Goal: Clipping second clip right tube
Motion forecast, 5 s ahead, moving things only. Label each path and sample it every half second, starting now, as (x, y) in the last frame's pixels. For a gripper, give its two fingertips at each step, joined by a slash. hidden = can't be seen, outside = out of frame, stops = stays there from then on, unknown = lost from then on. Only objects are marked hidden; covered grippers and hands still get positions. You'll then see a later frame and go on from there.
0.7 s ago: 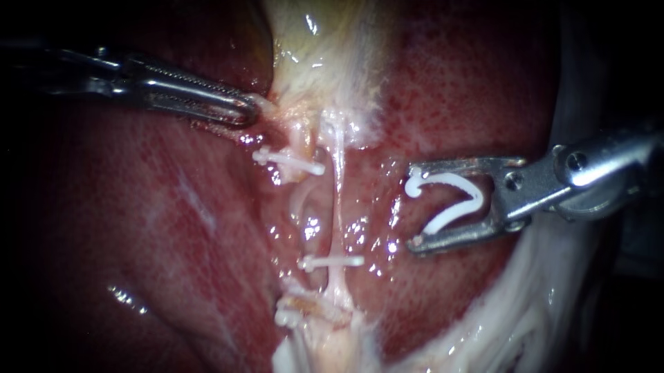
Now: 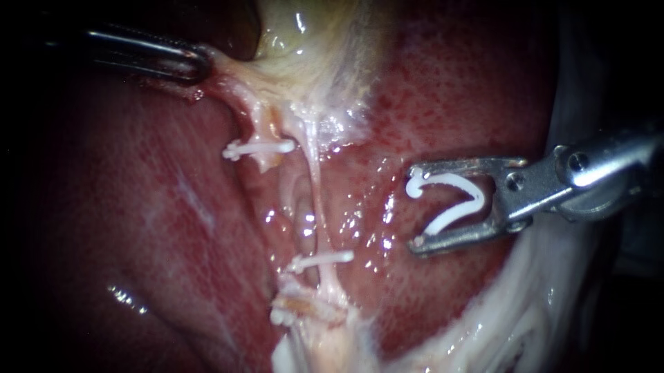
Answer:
white surgical clip: (447, 201) (423, 205) (399, 209) (377, 212) (360, 212) (337, 222) (317, 232) (306, 247) (302, 262) (299, 264) (298, 265)
left gripper: (211, 58)/(205, 74) (205, 56)/(201, 72) (200, 54)/(196, 70) stops
right gripper: (411, 170)/(410, 247) (388, 178)/(385, 249) (366, 186)/(360, 252) (345, 193)/(338, 252) (329, 194)/(323, 249) (308, 207)/(300, 259) (288, 218)/(283, 268) (276, 233)/(274, 285) (270, 247)/(264, 300) (267, 252)/(262, 298) (265, 255)/(260, 297)

